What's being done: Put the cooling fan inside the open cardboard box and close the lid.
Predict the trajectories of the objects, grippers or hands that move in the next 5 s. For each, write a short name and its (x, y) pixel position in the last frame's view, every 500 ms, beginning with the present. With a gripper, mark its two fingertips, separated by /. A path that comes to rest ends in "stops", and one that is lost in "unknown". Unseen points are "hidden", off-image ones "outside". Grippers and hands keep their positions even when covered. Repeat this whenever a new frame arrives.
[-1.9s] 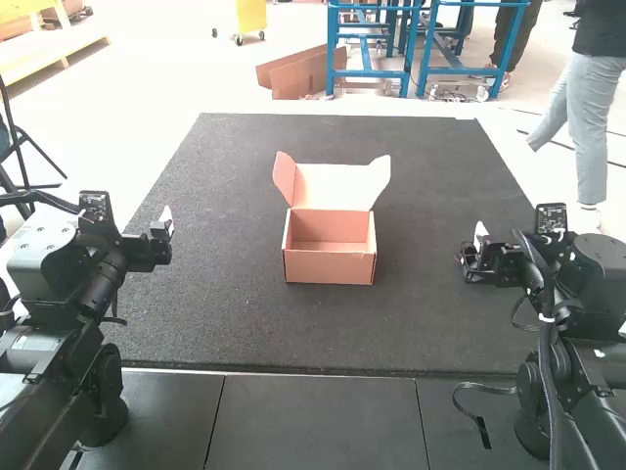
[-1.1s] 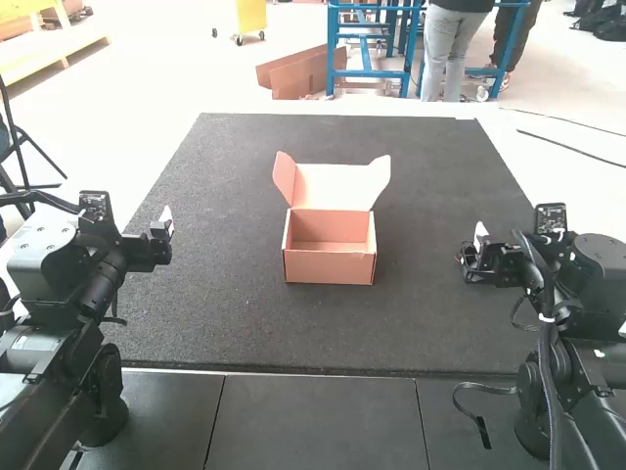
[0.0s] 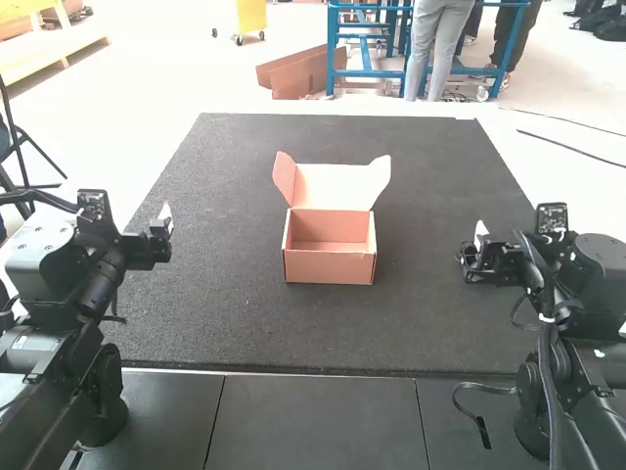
robot's left gripper: (109, 211)/(165, 211) (92, 182)/(153, 181) (81, 144)/(145, 144) (99, 111)/(159, 113) (104, 136)/(162, 140) (105, 143)/(163, 147) stops
robot's right gripper: (480, 230)/(534, 224) (501, 195)/(561, 194) (515, 149)/(575, 152) (519, 105)/(578, 115) (506, 143)/(561, 154) (500, 194)/(552, 199) (531, 232)/(584, 237) (515, 256)/(562, 263) (512, 247)/(557, 255) (509, 251)/(553, 260) (502, 256)/(545, 264)

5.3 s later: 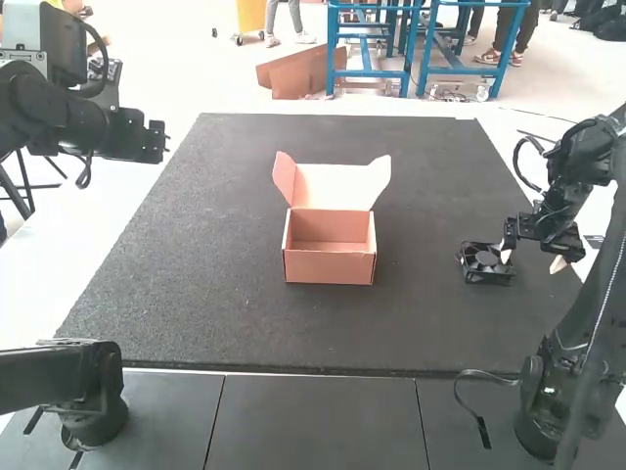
black cooling fan: (486, 262) (489, 263) (492, 263) (461, 209) (430, 154) (351, 177) (334, 192) (332, 217) (331, 239) (327, 249) (327, 249)
robot's left gripper: (106, 142)/(164, 146) (106, 142)/(164, 146) (106, 145)/(164, 149) (110, 154)/(167, 158) (114, 165)/(170, 169) (118, 166)/(173, 170) (126, 169)/(181, 174) (126, 169)/(181, 175) (126, 170)/(181, 174) (132, 169)/(185, 173) (172, 176)/(220, 181)
robot's right gripper: (505, 259)/(549, 267) (511, 267)/(536, 271) (514, 266)/(514, 266) (533, 196)/(533, 196) (456, 162)/(456, 162) (379, 184)/(379, 184) (358, 198)/(358, 198) (354, 220)/(354, 220) (355, 239)/(355, 239) (317, 188)/(355, 199) (354, 140)/(392, 133)

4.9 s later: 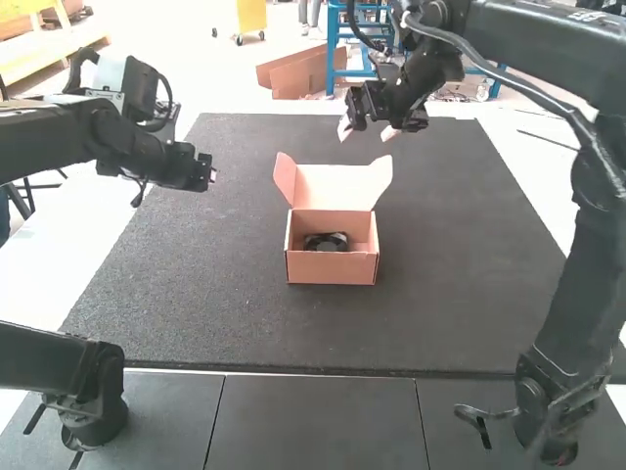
robot's left gripper: (161, 173)/(210, 178) (193, 176)/(238, 179) (208, 169)/(250, 172) (228, 162)/(269, 166) (239, 158)/(279, 161) (240, 156)/(280, 160) (240, 158)/(280, 161) (242, 161)/(282, 164) (249, 164)/(290, 170) (253, 164)/(295, 171) (245, 182)/(287, 191)
robot's right gripper: (343, 139)/(381, 136) (385, 161)/(424, 154) (389, 162)/(427, 160) (378, 153)/(413, 154) (378, 160)/(404, 161) (384, 157)/(396, 157) (382, 160)/(383, 160) (382, 161)/(382, 161) (381, 164)/(381, 164) (376, 180)/(376, 180) (374, 202)/(374, 202)

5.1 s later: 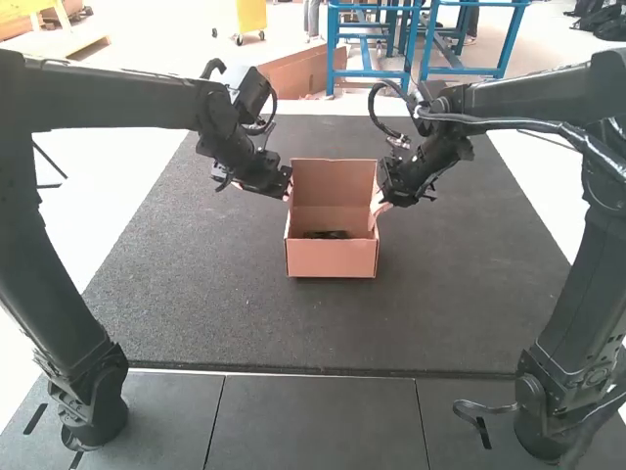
cardboard box with hinged lid: (332, 218) (332, 228) (333, 233) (333, 233) (333, 233) (332, 236) (332, 241) (332, 247) stops
robot's left gripper: (244, 185)/(286, 194) (237, 205)/(279, 215) (223, 203)/(266, 217) (216, 128)/(263, 141) (274, 136)/(316, 154) (293, 172)/(333, 194) (291, 202)/(329, 225) (291, 218)/(328, 241) (285, 117)/(329, 133) (224, 57)/(274, 60) (177, 95)/(230, 102)
robot's right gripper: (374, 210)/(374, 210) (372, 228)/(372, 228) (365, 237)/(396, 240) (392, 185)/(431, 184) (445, 211)/(492, 203) (464, 231)/(513, 232) (452, 225)/(498, 228) (453, 225)/(499, 229) (451, 190)/(495, 194) (456, 117)/(502, 119) (467, 134)/(516, 134)

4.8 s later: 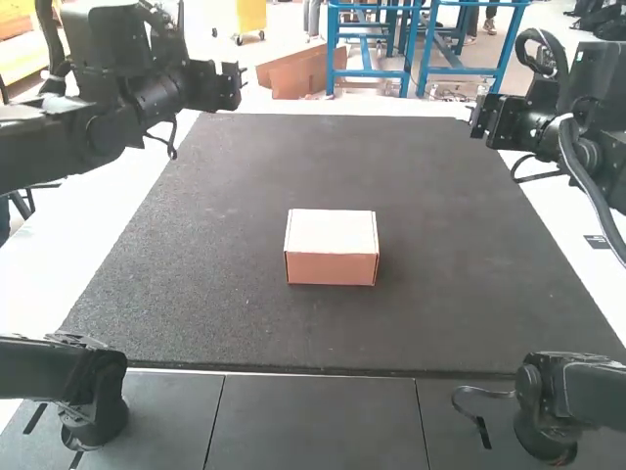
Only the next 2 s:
robot's left gripper: (189, 63)/(242, 68) (150, 133)/(205, 140) (144, 177)/(198, 186) (143, 202)/(195, 212) (118, 212)/(174, 217)
robot's right gripper: (464, 114)/(512, 115) (471, 161)/(523, 159) (470, 195)/(522, 190) (480, 204)/(535, 198) (477, 229)/(530, 224)

